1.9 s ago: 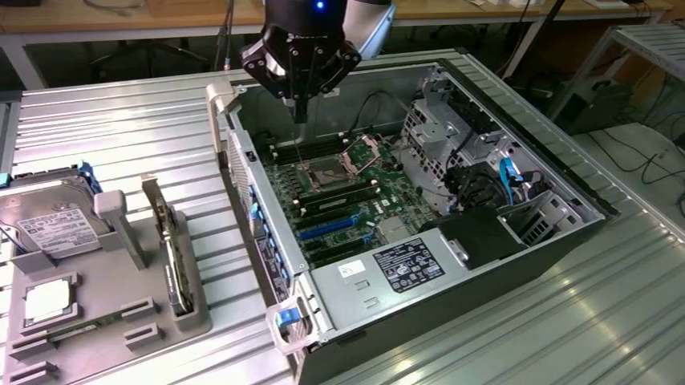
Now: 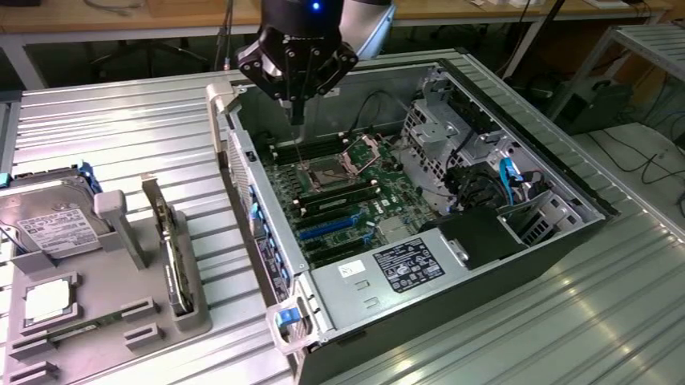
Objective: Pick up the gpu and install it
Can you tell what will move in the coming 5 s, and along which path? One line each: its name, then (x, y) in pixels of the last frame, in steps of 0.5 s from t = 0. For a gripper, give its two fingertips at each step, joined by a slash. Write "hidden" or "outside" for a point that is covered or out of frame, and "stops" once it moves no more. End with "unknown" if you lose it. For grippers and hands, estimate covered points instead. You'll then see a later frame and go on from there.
gripper: (296, 119)/(296, 119) (295, 120)/(295, 120) (294, 120)/(294, 120) (293, 121)/(293, 121) (292, 122)/(292, 122) (291, 123)/(290, 123) (289, 124)/(289, 124) (287, 125)/(287, 125) (286, 126)/(285, 127) stops

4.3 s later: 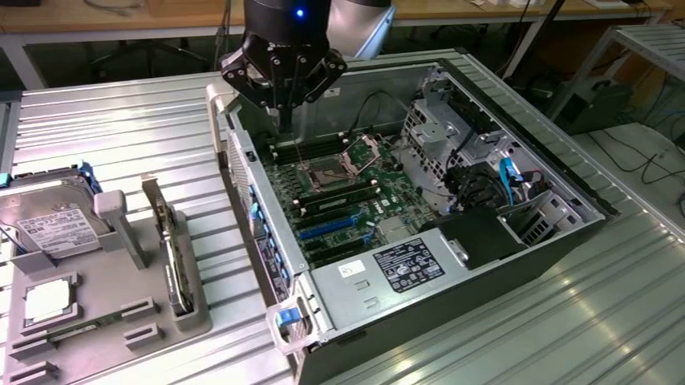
gripper: (285, 127)/(284, 127) (283, 128)/(283, 128) (280, 129)/(280, 129) (276, 131)/(276, 131) (269, 133)/(268, 133) (258, 136)/(258, 136) (250, 139)/(249, 139) (244, 140)/(243, 141) (232, 143)/(232, 144) (222, 147)/(222, 147) (208, 151)/(207, 151)

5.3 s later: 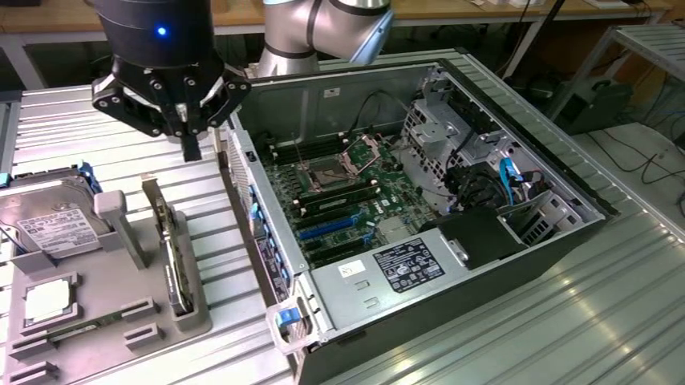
gripper: (193, 155)/(193, 155) (180, 158)/(180, 158) (165, 163)/(164, 163) (147, 168)/(146, 168) (140, 170)/(139, 170) (140, 170)/(139, 170) (140, 170)/(139, 170) (141, 170)/(141, 170) (149, 169)/(134, 172) (162, 165)/(119, 174) (170, 162)/(108, 174)

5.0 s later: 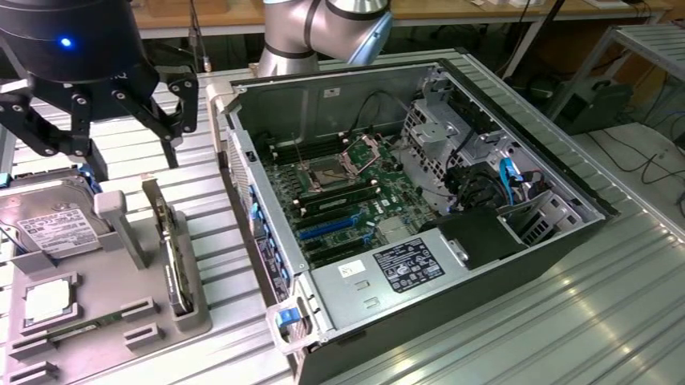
gripper: (170, 162)/(108, 174) (169, 163)/(107, 178) (171, 171)/(109, 187) (173, 178)/(112, 194) (174, 184)/(115, 201) (177, 192)/(118, 210) (176, 199)/(118, 216) (176, 204)/(120, 222) (178, 210)/(123, 227) (180, 215)/(125, 233) (182, 223)/(128, 240)

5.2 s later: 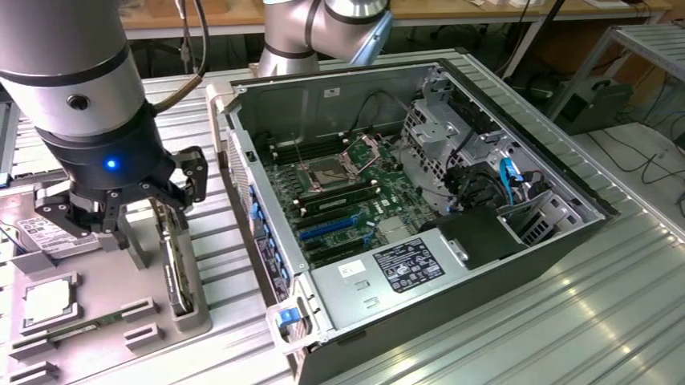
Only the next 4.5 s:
gripper: (182, 225)/(130, 242) (184, 229)/(132, 246) (185, 233)/(134, 251) (187, 237)/(137, 255) (188, 241)/(139, 259) (189, 245)/(141, 262) (191, 249)/(144, 267) (192, 254)/(146, 271) stops

